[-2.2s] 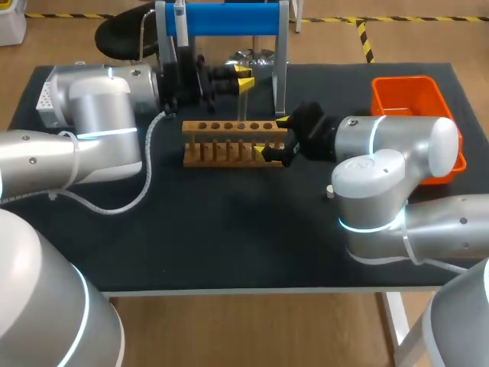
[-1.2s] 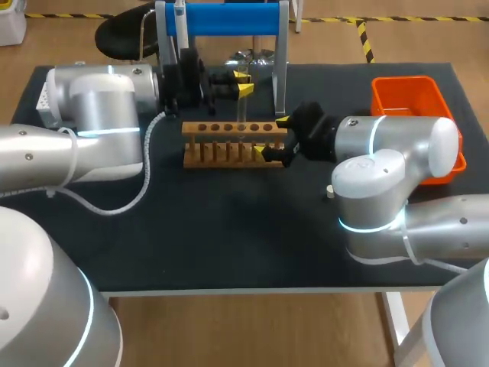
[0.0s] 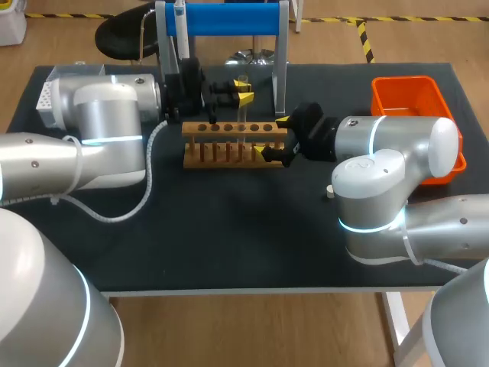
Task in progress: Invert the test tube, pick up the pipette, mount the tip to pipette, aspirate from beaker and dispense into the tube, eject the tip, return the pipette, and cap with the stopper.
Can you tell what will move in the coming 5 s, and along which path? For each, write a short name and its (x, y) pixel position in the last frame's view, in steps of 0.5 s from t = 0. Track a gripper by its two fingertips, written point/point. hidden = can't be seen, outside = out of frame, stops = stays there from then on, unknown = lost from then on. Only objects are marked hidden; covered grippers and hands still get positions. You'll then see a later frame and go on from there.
robot's left gripper: (251, 89)/(253, 95) (250, 92)/(252, 98) (250, 95)/(252, 101) (248, 94)/(253, 106) (229, 86)/(241, 110) (203, 92)/(220, 116) (195, 92)/(213, 115) (111, 96)/(139, 114) (57, 98)/(91, 110) (51, 90)/(86, 100) (52, 86)/(86, 94)

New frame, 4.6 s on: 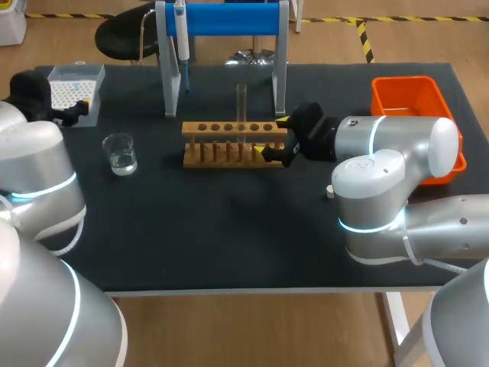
robot's left gripper: (51, 88)/(85, 98) (54, 86)/(87, 93) (57, 87)/(84, 92) (58, 83)/(82, 87) (60, 80)/(81, 84) (64, 78)/(80, 81) (65, 77)/(80, 80) (66, 77)/(80, 79) (67, 76)/(82, 79) stops

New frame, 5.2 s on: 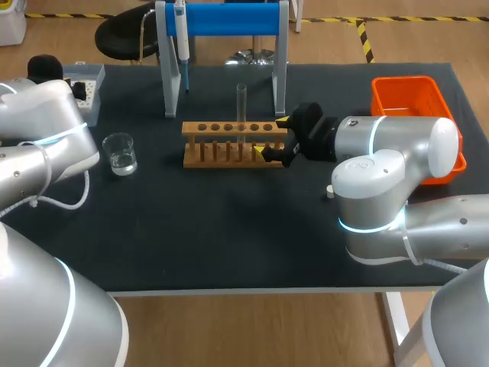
translucent blue pipette tip: hidden hidden hidden hidden hidden hidden hidden hidden (85, 62) (108, 62) (156, 74)
robot's left gripper: (70, 79)/(83, 81) (71, 79)/(81, 81) (72, 80)/(80, 82) (75, 80)/(78, 81) (74, 77)/(77, 78) (71, 68)/(73, 69) (67, 58)/(70, 58) (90, 45)/(93, 46) (84, 45)/(86, 46) (107, 41)/(108, 43) (159, 62)/(161, 64)

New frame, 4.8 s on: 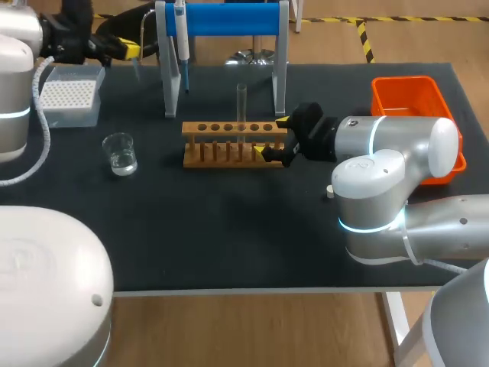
translucent blue pipette tip: (136, 64) (185, 89) (219, 91) (229, 95) (230, 96) (230, 95) (234, 101) (237, 106) stops
robot's left gripper: (137, 47)/(138, 48) (191, 76)/(192, 78) (229, 78)/(229, 80) (236, 82)/(237, 84) (236, 83)/(237, 85) (236, 83)/(237, 85) (240, 87)/(241, 89) (242, 92)/(243, 94) stops
robot's right gripper: (255, 150)/(273, 126) (255, 150)/(273, 126) (255, 150)/(273, 126) (255, 150)/(273, 126) (250, 145)/(268, 120) (257, 138)/(269, 110) (264, 140)/(269, 111) (263, 136)/(263, 106) (249, 128)/(246, 98) (240, 124)/(234, 98) (232, 120)/(228, 102)

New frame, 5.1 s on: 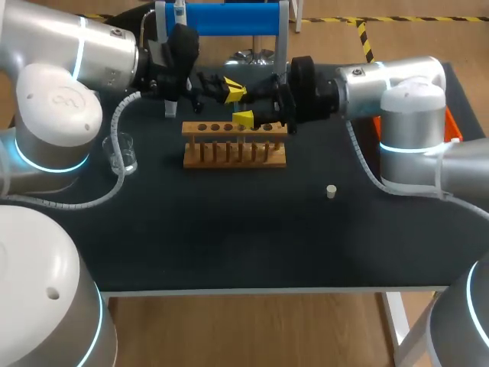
translucent blue pipette tip: (237, 106) (237, 106) (237, 106) (237, 106) (269, 120) (321, 135) (355, 143) (357, 144) (360, 146) stops
robot's left gripper: (242, 91)/(243, 94) (242, 91)/(243, 94) (242, 92)/(243, 94) (241, 88)/(244, 97) (237, 79)/(248, 106) (237, 79)/(248, 107) (237, 79)/(248, 107) (237, 79)/(248, 107) (237, 79)/(248, 107) (205, 55)/(225, 81) (177, 38)/(204, 59)
robot's right gripper: (230, 119)/(226, 103) (226, 115)/(223, 105) (225, 110)/(224, 108) (225, 111)/(224, 109) (259, 122)/(258, 120) (310, 136)/(309, 134) (342, 143)/(341, 141) (348, 147)/(348, 145) stops

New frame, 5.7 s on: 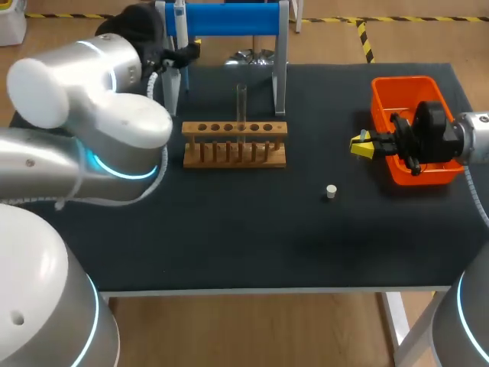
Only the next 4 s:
robot's left gripper: (164, 31)/(198, 41) (162, 26)/(200, 32) (164, 26)/(202, 30) (171, 20)/(197, 23) (172, 22)/(194, 25) (173, 19)/(191, 21) (174, 17)/(190, 18) stops

